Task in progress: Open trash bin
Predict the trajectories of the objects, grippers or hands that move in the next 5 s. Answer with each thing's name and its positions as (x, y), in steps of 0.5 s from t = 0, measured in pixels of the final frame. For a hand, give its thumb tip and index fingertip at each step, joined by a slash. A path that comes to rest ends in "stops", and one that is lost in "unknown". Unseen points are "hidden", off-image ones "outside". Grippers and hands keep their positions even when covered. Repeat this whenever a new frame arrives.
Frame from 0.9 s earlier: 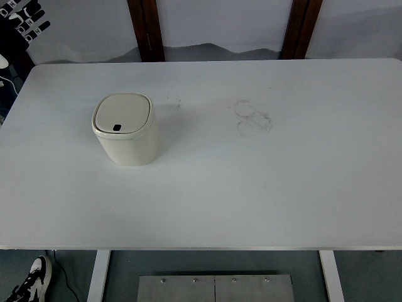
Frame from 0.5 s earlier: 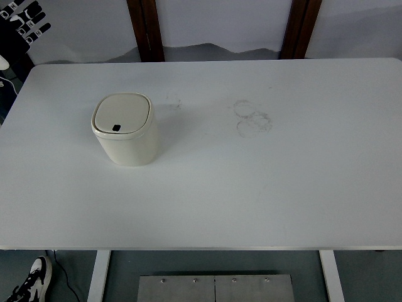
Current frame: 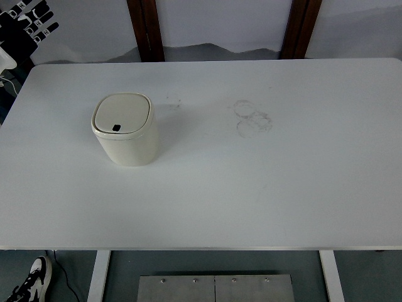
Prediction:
small cream trash bin: (125, 129) (125, 129) (125, 129) (125, 129) (125, 129) (125, 129) (125, 129) (125, 129) (122, 132) (119, 133) (117, 126)
black and white robot hand: (48, 7)/(36, 0) (51, 8)/(39, 0) (81, 16)/(72, 7) (111, 32)/(105, 22) (132, 76)/(129, 49) (131, 106)/(133, 80) (132, 120)/(135, 93) (131, 126)/(134, 100) (130, 128)/(133, 102) (131, 108)/(134, 81) (135, 62)/(139, 29)

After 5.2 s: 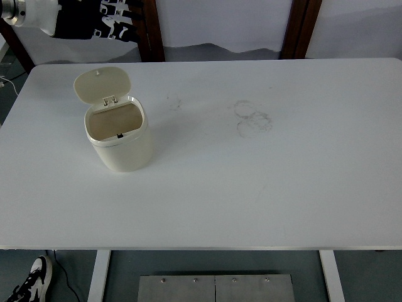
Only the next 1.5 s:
robot's left hand: (140, 29) outside outside outside

